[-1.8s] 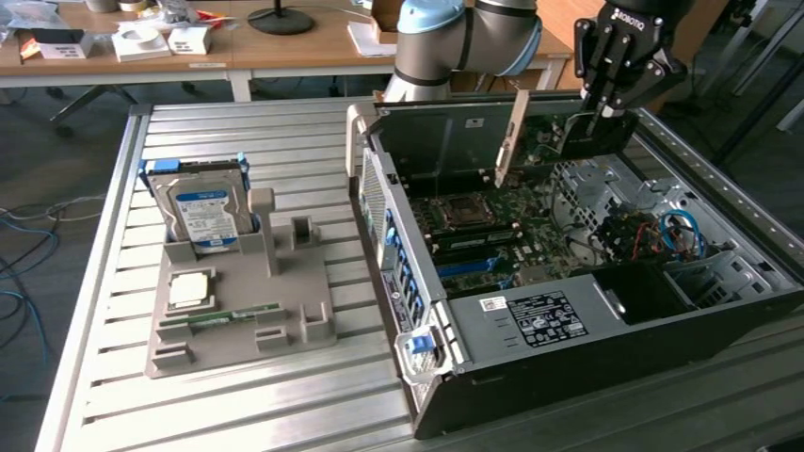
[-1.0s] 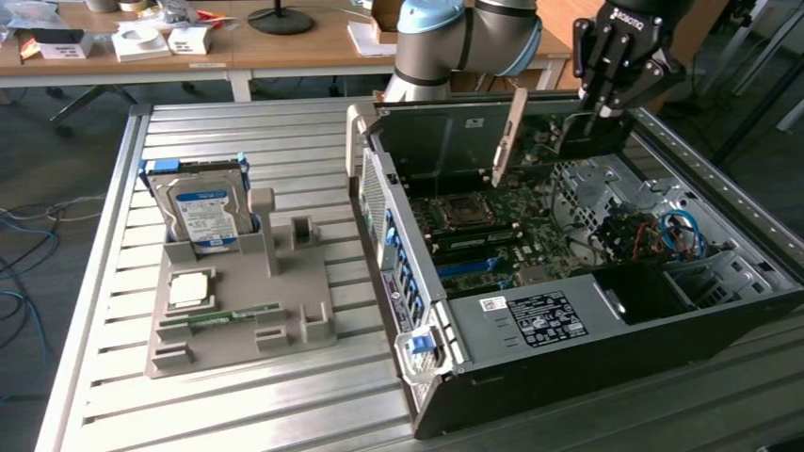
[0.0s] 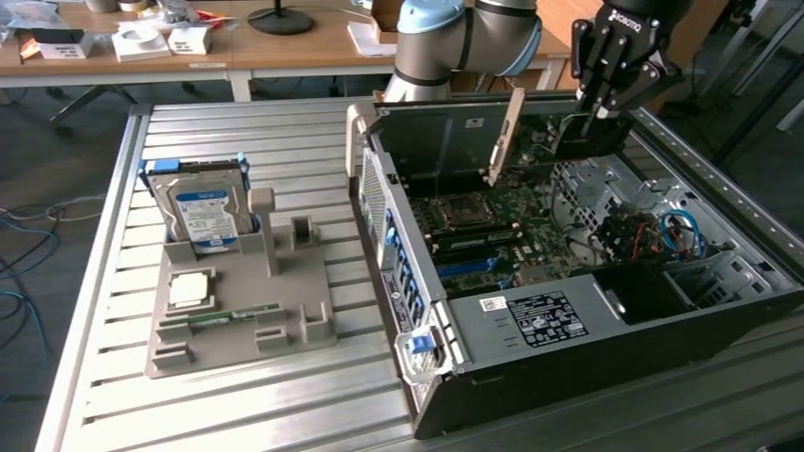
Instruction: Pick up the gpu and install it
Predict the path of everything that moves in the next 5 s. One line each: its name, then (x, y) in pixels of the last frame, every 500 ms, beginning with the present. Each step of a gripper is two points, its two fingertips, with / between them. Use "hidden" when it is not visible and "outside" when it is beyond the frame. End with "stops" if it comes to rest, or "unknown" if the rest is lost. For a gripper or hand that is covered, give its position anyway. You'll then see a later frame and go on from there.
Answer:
graphics card with metal bracket: (560, 138) (560, 138) (560, 140) (558, 144) (556, 148) (555, 151) (554, 153) (553, 156) stops
gripper: (581, 124)/(589, 132) (581, 124)/(589, 132) (580, 125)/(588, 133) (577, 130)/(585, 138) (575, 135)/(583, 143) (573, 139)/(581, 147) (573, 140)/(581, 148) (572, 141)/(580, 149) stops

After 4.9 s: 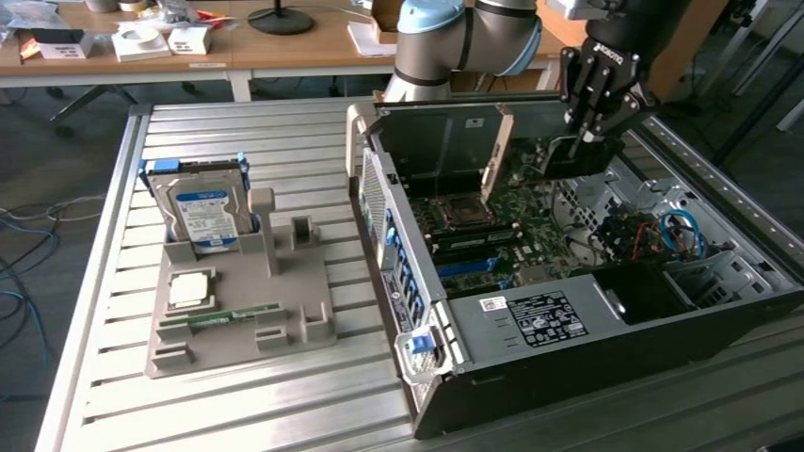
graphics card with metal bracket: (550, 158) (548, 159) (546, 159) (544, 159) (542, 159) (541, 161) (539, 164) stops
gripper: (569, 146)/(577, 154) (567, 147)/(574, 155) (563, 148)/(570, 156) (562, 148)/(569, 157) (560, 146)/(567, 155) (560, 148)/(567, 157) (558, 152)/(565, 161) (557, 153)/(565, 162) stops

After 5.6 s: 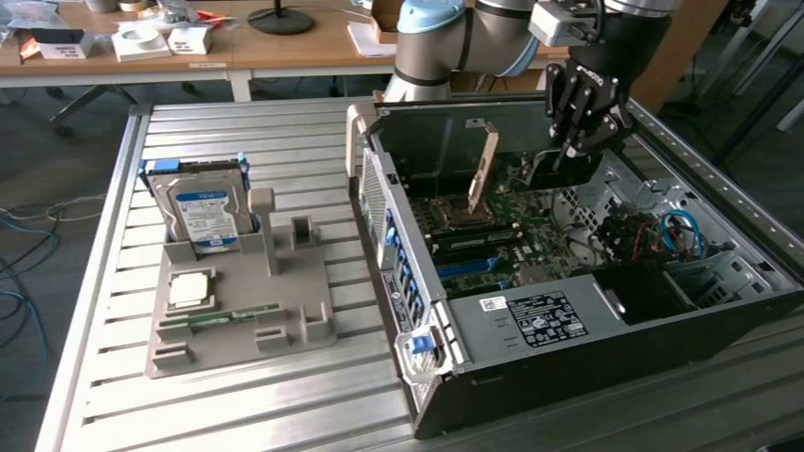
graphics card with metal bracket: (535, 171) (535, 171) (534, 172) (533, 173) (532, 176) (531, 178) (529, 182) (528, 185) (527, 189) (525, 192) (523, 196)
gripper: (554, 158)/(561, 167) (553, 159)/(560, 167) (553, 159)/(560, 167) (552, 160)/(559, 169) (550, 163)/(557, 172) (549, 165)/(556, 173) (548, 166)/(555, 175) (546, 172)/(553, 181) (544, 177)/(550, 186) (542, 181)/(548, 190) (540, 185)/(547, 193)

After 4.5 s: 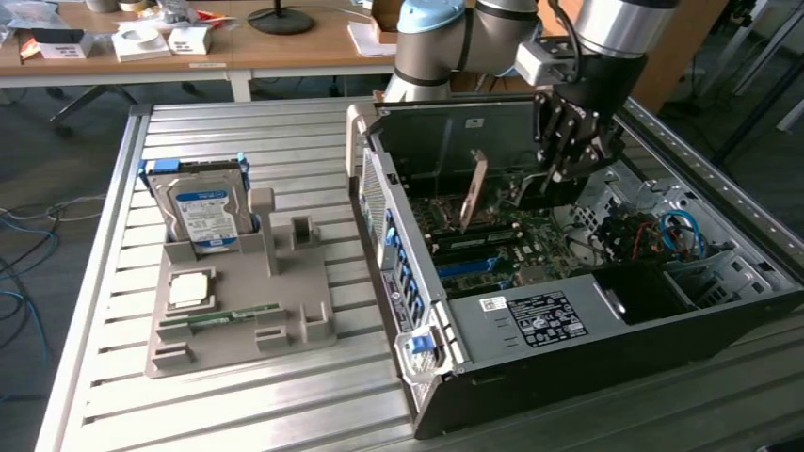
graphics card with metal bracket: (525, 192) (523, 196) (521, 200) (519, 205) (516, 208) (514, 209) (511, 210) (508, 211) (505, 212) stops
gripper: (542, 181)/(548, 190) (540, 185)/(547, 193) (538, 189)/(545, 198) (536, 194)/(542, 203) (533, 199)/(539, 208) (533, 200)/(539, 209) (529, 201)/(535, 209) (524, 201)/(530, 210) (521, 202)/(527, 211) stops

